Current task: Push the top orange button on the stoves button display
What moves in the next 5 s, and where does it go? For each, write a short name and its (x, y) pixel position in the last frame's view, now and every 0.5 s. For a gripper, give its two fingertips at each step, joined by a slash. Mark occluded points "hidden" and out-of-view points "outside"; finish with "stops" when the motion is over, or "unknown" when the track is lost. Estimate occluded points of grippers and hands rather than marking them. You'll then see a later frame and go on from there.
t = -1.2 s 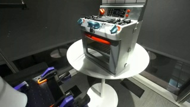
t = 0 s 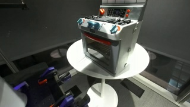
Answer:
black robot gripper: outside outside outside outside outside (110, 2)/(125, 1) (122, 8)/(135, 6) (125, 11)/(138, 10) (127, 12)/(140, 11) stops

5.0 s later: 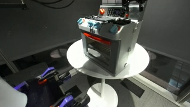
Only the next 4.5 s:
black robot gripper: (128, 12)/(141, 11) (128, 12)/(141, 11) (128, 12)/(141, 11) (127, 12)/(141, 11) (126, 12)/(140, 11) (121, 10)/(135, 10) (116, 9)/(129, 8) (111, 7)/(123, 7) (100, 7)/(111, 7) (94, 8)/(105, 8)

